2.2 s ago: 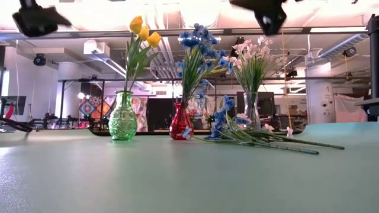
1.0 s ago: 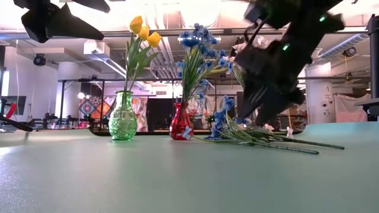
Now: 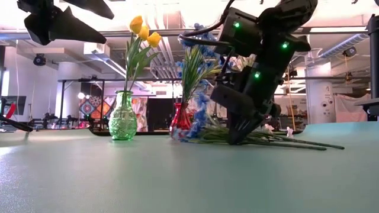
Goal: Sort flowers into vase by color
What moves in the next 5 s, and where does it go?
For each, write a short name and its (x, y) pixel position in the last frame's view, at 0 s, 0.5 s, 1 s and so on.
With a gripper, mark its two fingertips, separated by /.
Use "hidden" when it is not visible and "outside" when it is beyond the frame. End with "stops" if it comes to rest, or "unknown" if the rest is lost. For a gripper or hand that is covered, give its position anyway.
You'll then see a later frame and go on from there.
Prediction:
blue flower bunch: (231, 131) (228, 80) (220, 29) (216, 6) (216, 6) (216, 6) (214, 7) (213, 8) hidden hidden hidden
robot's left gripper: (106, 39)/(114, 18) (107, 38)/(114, 15) (129, 8)/outside (178, 22)/outside outside outside outside outside outside outside outside
robot's right gripper: (233, 144)/(234, 144) (236, 105)/(237, 106) outside outside/(206, 1) outside/(206, 1) outside/(206, 1) outside/(206, 2) outside/(206, 5) outside/(209, 5) outside/(221, 0) outside

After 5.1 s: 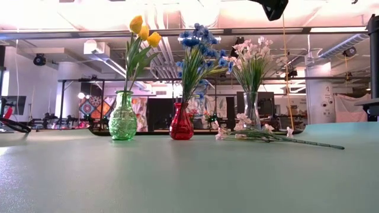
blue flower bunch: hidden hidden hidden (171, 10) (178, 31) (179, 31) (179, 32) (179, 33) (179, 34) (180, 40) (182, 44)
robot's left gripper: outside outside outside (173, 7)/(173, 7) (180, 32)/(181, 32) (180, 32)/(180, 32) (181, 34)/(181, 34) (182, 34)/(182, 34) (182, 34)/(182, 34) (182, 40)/(182, 40) (186, 39)/(186, 39)
robot's right gripper: outside outside outside outside/(235, 2) stops

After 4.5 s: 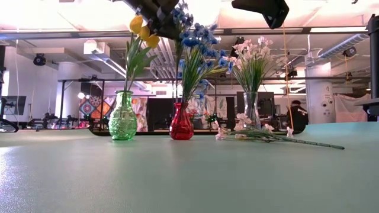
blue flower bunch: (180, 40) (182, 44) (183, 48) (183, 49) (184, 50) (188, 57) (193, 68) stops
robot's left gripper: (182, 40)/(182, 40) (186, 39)/(186, 39) (184, 49)/(184, 49) (185, 48)/(185, 48) (185, 49)/(185, 49) (187, 50)/(187, 49) (183, 51)/(188, 48) (177, 35)/(183, 29) outside outside outside
robot's right gripper: outside/(235, 4) outside/(235, 4) outside/(235, 4) outside outside outside outside outside outside (260, 26)/(263, 41) (218, 63)/(223, 65)

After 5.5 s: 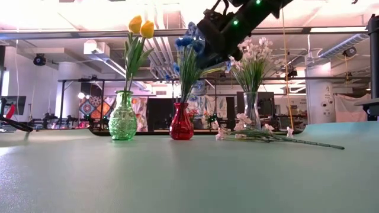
white flower bunch: (264, 135) (264, 135) (264, 135) (264, 135) (266, 135) (265, 133) (264, 135) (265, 137) (264, 136) (260, 114) (261, 75)
robot's left gripper: outside outside (127, 13)/outside (124, 33)/(127, 23) (126, 31)/(130, 22) (126, 30)/(131, 22) (126, 30)/(131, 22) (128, 29)/(133, 21) (128, 29)/(134, 20) (129, 28)/(134, 20) (130, 27)/(137, 19)
robot's right gripper: (199, 64)/(202, 65) (225, 47)/(227, 49) (276, 74)/(279, 78) (260, 118)/(272, 121) (269, 142)/(275, 142) (314, 137)/(314, 137) (330, 133)/(329, 134) (275, 118)/(277, 120) (268, 142)/(270, 140) (267, 129)/(268, 130) (268, 69)/(268, 70)

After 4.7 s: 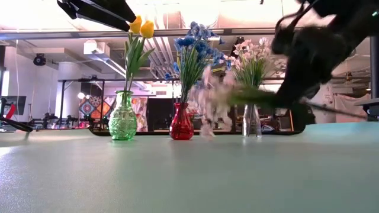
white flower bunch: (258, 99) (263, 58) (268, 17) (266, 5) (260, 13) (253, 21) (251, 31) (245, 37) (241, 42) (240, 43) (240, 45)
robot's left gripper: (129, 28)/(134, 20) (132, 25)/(139, 17) (136, 25)/(144, 18) (138, 28)/(147, 22) (140, 30)/(150, 25) (155, 19)/(163, 6) (160, 13)/(168, 3) (159, 13)/(168, 5) (158, 14)/(166, 8) stops
robot's right gripper: (270, 105)/(270, 106) (262, 38)/(262, 39) outside outside (252, 17)/(252, 17) (251, 18)/(251, 18) (252, 25)/(252, 25) (243, 27)/(243, 27) (239, 38)/(239, 38) stops

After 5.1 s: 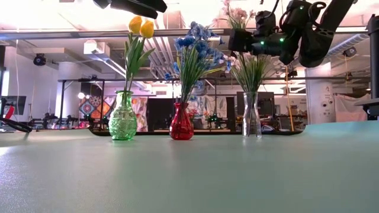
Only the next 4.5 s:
white flower bunch: (240, 46) (239, 47) (240, 47) (240, 49) (238, 61) (235, 75) stops
robot's left gripper: (157, 16)/(165, 10) (157, 15)/(165, 10) (157, 16)/(165, 9) (157, 16)/(165, 9) (157, 16)/(165, 9) (157, 16)/(165, 10) (157, 16)/(165, 10) outside (145, 5)/outside (146, 4)/outside
robot's right gripper: (239, 41)/(239, 41) (238, 43)/(238, 43) (238, 42)/(239, 42) (235, 42)/(244, 43) (235, 42)/(246, 42) (239, 35)/(250, 35) (238, 25)/(248, 26) (229, 28)/(238, 28) (216, 32)/(227, 31) (208, 48)/(217, 47)

